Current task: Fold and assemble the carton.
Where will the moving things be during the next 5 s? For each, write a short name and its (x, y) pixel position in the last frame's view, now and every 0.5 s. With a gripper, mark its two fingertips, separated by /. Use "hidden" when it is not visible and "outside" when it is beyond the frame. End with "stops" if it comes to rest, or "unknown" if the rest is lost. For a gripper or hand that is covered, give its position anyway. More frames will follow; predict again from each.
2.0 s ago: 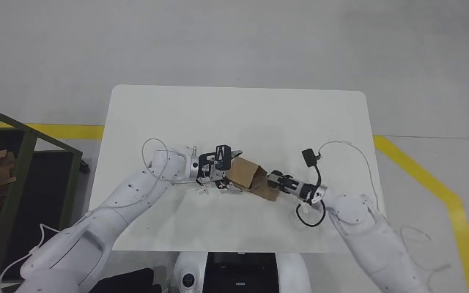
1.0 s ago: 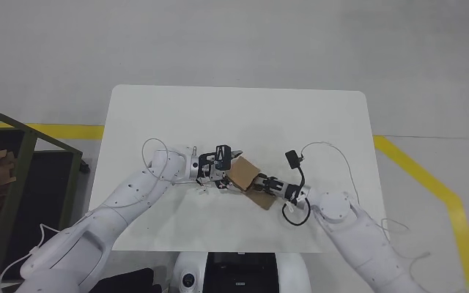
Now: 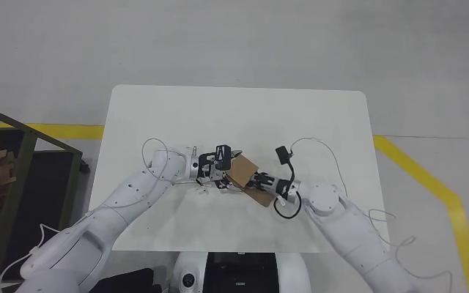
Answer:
robot's right gripper: (244, 175)/(244, 175) (247, 174)/(247, 174) (267, 175)/(267, 175) (280, 187)/(283, 189) (275, 189)/(278, 192) (277, 188)/(281, 190) (273, 191)/(278, 194) (263, 188)/(268, 192) (256, 182)/(261, 185) (254, 179)/(261, 182) (256, 177)/(265, 180)

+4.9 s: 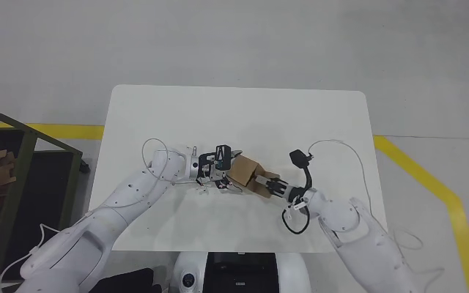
robot's right gripper: (255, 177)/(263, 180) (261, 178)/(273, 185) (269, 179)/(276, 184) (267, 172)/(273, 175) (264, 171)/(270, 174) (259, 169)/(270, 174) (257, 169)/(269, 175) (252, 169)/(258, 175) (254, 171)/(257, 175) (257, 173)/(260, 177) (260, 174)/(263, 177)

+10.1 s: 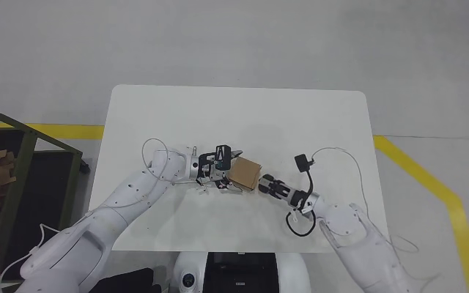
brown cardboard carton: (244, 174) (242, 174) (242, 174) (242, 174) (242, 173) (242, 173) (243, 171) (245, 168) (248, 165) stops
robot's left gripper: (242, 152)/(241, 193) (242, 152)/(241, 193) (242, 152)/(241, 193) (239, 149)/(241, 190) (216, 139)/(221, 181) (171, 109)/(190, 148) (168, 109)/(184, 147) stops
robot's right gripper: (259, 179)/(259, 179) (252, 179)/(252, 179) (256, 178)/(256, 178) (253, 183)/(255, 184) (250, 187)/(253, 187) (233, 202)/(237, 202) (237, 195)/(241, 195) (255, 172)/(260, 174) (252, 178)/(272, 169) (244, 188)/(275, 163) (237, 184)/(268, 158)

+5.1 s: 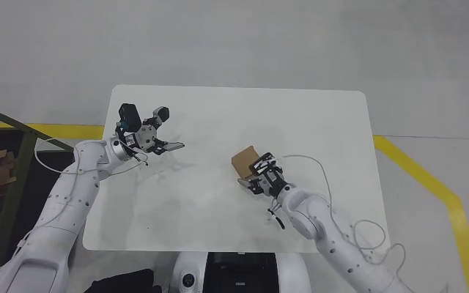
brown cardboard carton: (248, 164) (241, 163) (233, 161) (243, 149) (264, 129) (264, 123) (247, 139) (250, 150) (251, 154) (248, 158) (246, 160)
robot's right gripper: (237, 183)/(268, 158) (239, 179)/(263, 159) (231, 179)/(252, 160) (235, 172)/(252, 142) (281, 159)/(287, 119) (275, 156)/(281, 120) (249, 163)/(263, 138) (246, 167)/(265, 151) (244, 169)/(265, 155) (240, 173)/(263, 157) (227, 184)/(259, 155)

